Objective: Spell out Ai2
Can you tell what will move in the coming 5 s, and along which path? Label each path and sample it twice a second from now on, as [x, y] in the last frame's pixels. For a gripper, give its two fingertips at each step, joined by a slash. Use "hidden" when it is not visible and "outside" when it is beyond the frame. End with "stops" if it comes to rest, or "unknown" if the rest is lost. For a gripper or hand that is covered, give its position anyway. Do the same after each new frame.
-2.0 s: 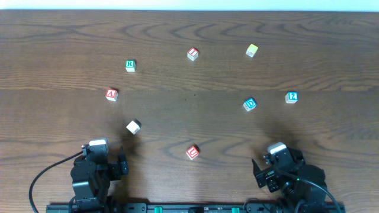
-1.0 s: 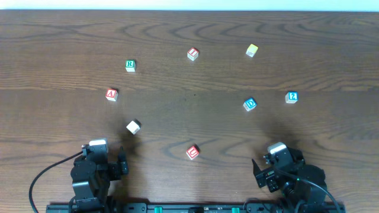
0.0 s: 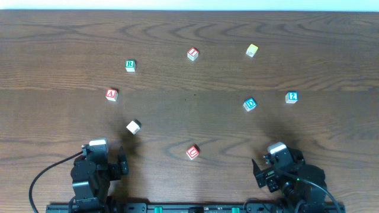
robot's right gripper: [254, 160]/[282, 147] [254, 160]/[282, 147] [234, 157]/[258, 133] [240, 142]/[258, 122] [225, 95]/[240, 83] [183, 41]/[200, 36] outside/[190, 2] [178, 30]/[201, 38] [182, 36]/[205, 46] [180, 41]/[202, 52] [181, 45]/[199, 54]

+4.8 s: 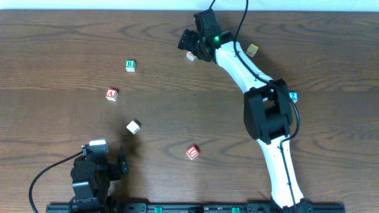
red letter I block: [192, 54] [192, 54] [192, 54] [192, 54] hidden hidden [201, 67] hidden hidden hidden hidden
robot's right gripper: [180, 42]/[198, 51] [183, 47]/[199, 55] [185, 51]/[198, 58] [187, 51]/[197, 56] [188, 54]/[197, 57] [190, 55]/[197, 57] [200, 80]/[207, 80] [178, 88]/[186, 87] [191, 102]/[198, 103] [191, 97]/[198, 98] [193, 96]/[199, 97]

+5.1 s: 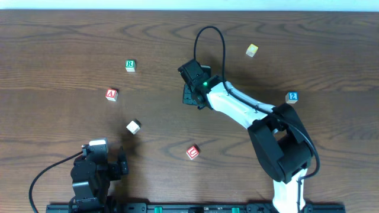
robot's right gripper: [192, 97]/[199, 98] [191, 97]/[199, 98] [190, 98]/[207, 100] [201, 60]/[234, 60] [299, 51]/[335, 60] [285, 87]/[311, 91] [280, 92]/[307, 95] [280, 95]/[301, 97] [285, 95]/[295, 96] [286, 95]/[293, 96] [261, 52]/[268, 53]

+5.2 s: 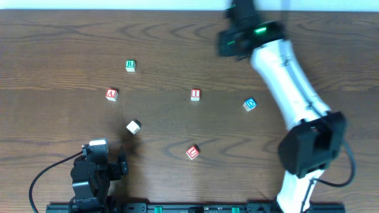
blue number 2 block: hidden [208, 78] [208, 82] [207, 89] [207, 95] stops
robot's right gripper: [225, 45]/[232, 44] [205, 75]/[212, 75] [207, 88]/[214, 88] [204, 94]/[210, 94] [202, 94]/[211, 94] [200, 92]/[211, 92] [198, 82]/[211, 82] [190, 77]/[190, 77] [192, 85]/[192, 85] [194, 88]/[194, 88] [187, 78]/[187, 78]

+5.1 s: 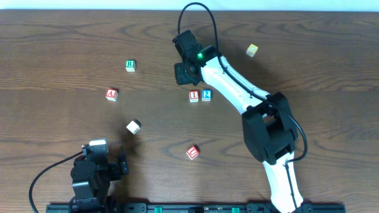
robot's left gripper: [92, 149]/[121, 148] [92, 149]/[121, 148] [86, 135]/[116, 133] [86, 124]/[117, 121] [86, 100]/[115, 99] [89, 84]/[117, 87] [97, 84]/[123, 87] [101, 88]/[125, 92] [102, 92]/[121, 96] [101, 90]/[116, 92] [105, 91]/[116, 92]
robot's right gripper: [185, 77]/[185, 77] [182, 78]/[208, 72] [233, 87]/[269, 78] [261, 111]/[300, 104] stops

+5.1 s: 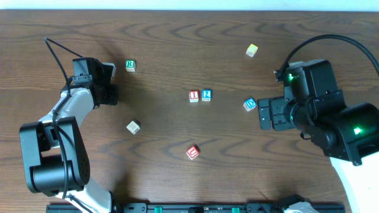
robot's left gripper: [105, 91]/[116, 93] [108, 91]/[115, 93] [124, 71]/[131, 73] [177, 78]/[183, 80] [177, 89]/[184, 89] [182, 95]/[189, 95] [182, 95]/[189, 95] [183, 92]/[190, 92] [181, 94]/[191, 94] [182, 94]/[189, 94] [179, 93]/[185, 93]

